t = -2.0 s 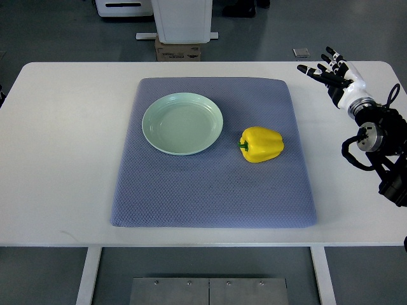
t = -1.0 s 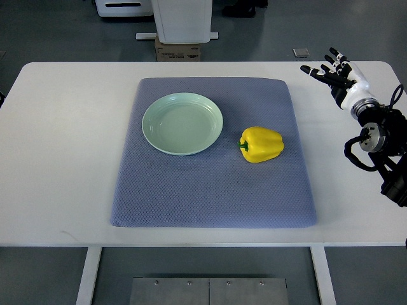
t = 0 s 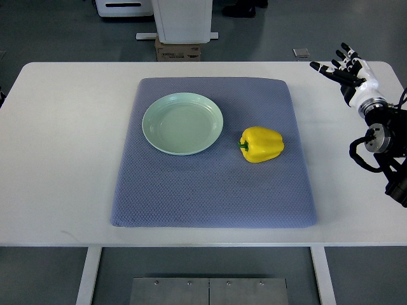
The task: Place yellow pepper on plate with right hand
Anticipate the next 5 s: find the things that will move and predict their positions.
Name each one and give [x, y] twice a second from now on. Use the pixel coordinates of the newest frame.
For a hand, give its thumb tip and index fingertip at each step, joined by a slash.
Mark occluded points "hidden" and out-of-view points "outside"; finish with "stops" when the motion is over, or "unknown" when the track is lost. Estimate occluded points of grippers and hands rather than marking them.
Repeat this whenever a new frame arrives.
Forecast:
right robot hand: [310, 64]/[342, 44] [309, 68]/[340, 48] [292, 66]/[317, 32] [272, 64]/[289, 15] [257, 98]/[253, 42] [249, 132]/[225, 75] [256, 149]/[227, 98] [266, 158]/[235, 110] [273, 163]/[242, 118] [276, 162]/[248, 124] [271, 157]/[251, 129]

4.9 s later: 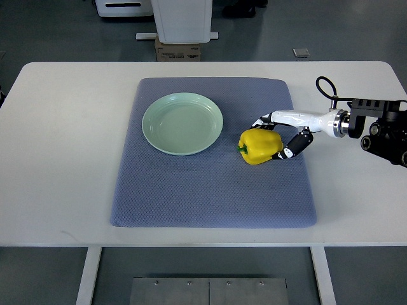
yellow bell pepper: [260, 146] [254, 148] [241, 131] [214, 114] [188, 110] [189, 106] [187, 110] [179, 118] [182, 122] [185, 130] [187, 134]
right robot hand: [272, 157]/[251, 128] [268, 156]/[250, 131] [255, 140]/[238, 112] [226, 124]/[213, 95] [200, 120]/[189, 91] [199, 117]/[191, 89] [196, 121]/[190, 93] [190, 129]/[183, 101] [192, 133]/[186, 105] [196, 143]/[185, 101] [196, 137]/[186, 86]

